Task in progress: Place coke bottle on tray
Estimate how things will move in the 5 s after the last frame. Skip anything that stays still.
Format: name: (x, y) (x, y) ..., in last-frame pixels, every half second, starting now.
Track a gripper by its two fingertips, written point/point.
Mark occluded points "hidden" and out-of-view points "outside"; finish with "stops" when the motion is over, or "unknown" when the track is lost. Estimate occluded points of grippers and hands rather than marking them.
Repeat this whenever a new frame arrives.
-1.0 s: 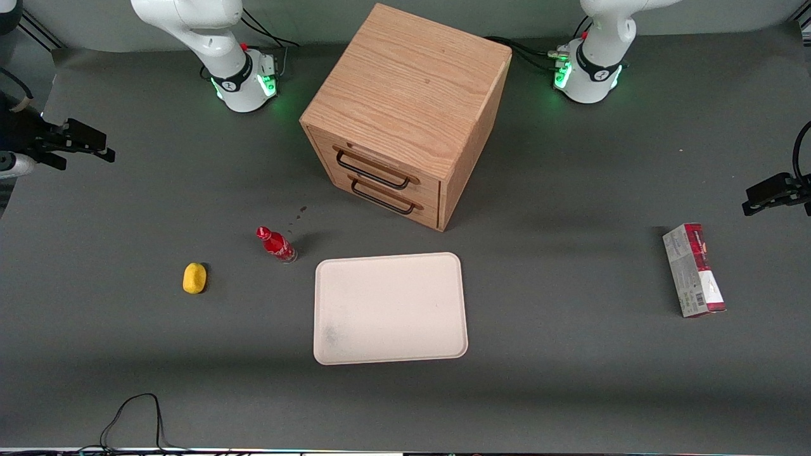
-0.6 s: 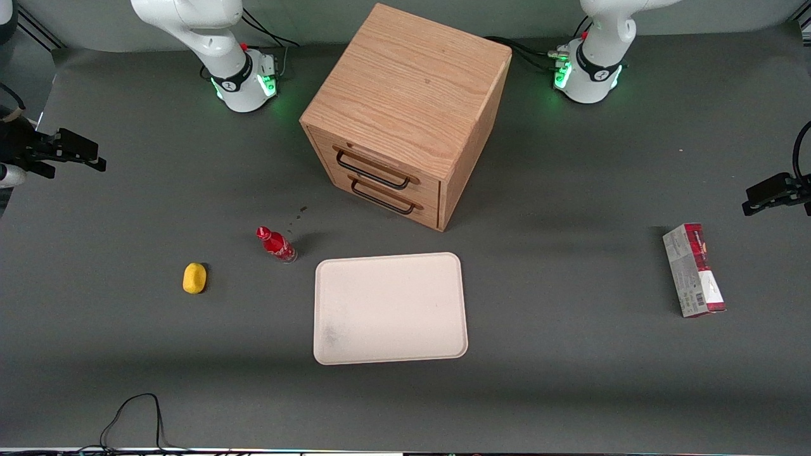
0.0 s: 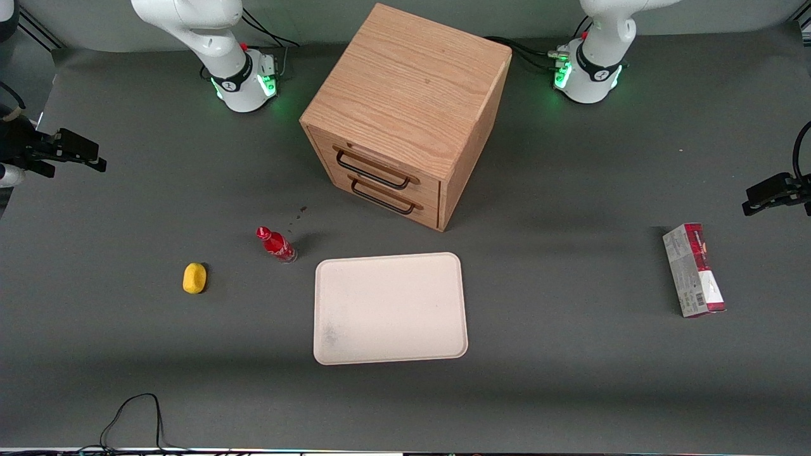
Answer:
red coke bottle: (278, 244) (278, 244) (278, 244) (278, 244) (278, 244) (278, 244) (278, 244) (277, 244) (272, 244) (265, 241) (235, 224)
gripper: (56, 173)/(104, 168) (80, 173)/(128, 166) (155, 157)/(205, 155) (187, 183)/(232, 180) (227, 218)/(265, 216) (242, 223)/(279, 221) (248, 232)/(283, 229) (254, 233)/(279, 231) (261, 234)/(272, 233) (246, 230)/(259, 230) (209, 206)/(224, 206)

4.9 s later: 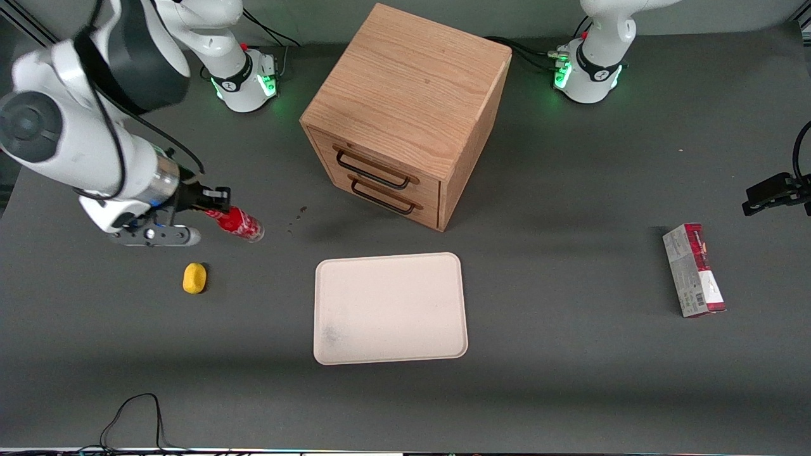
red coke bottle: (237, 224) (219, 225) (271, 271) (303, 304) (320, 320) stops
gripper: (213, 209)/(228, 209) (189, 211)/(205, 211) (250, 262)/(264, 265) (297, 297)/(310, 301) (310, 306)/(322, 310) (310, 309)/(323, 312) (295, 306)/(332, 317) (295, 306)/(332, 317) (293, 306)/(330, 317) (265, 276)/(306, 285) (202, 229)/(245, 230)

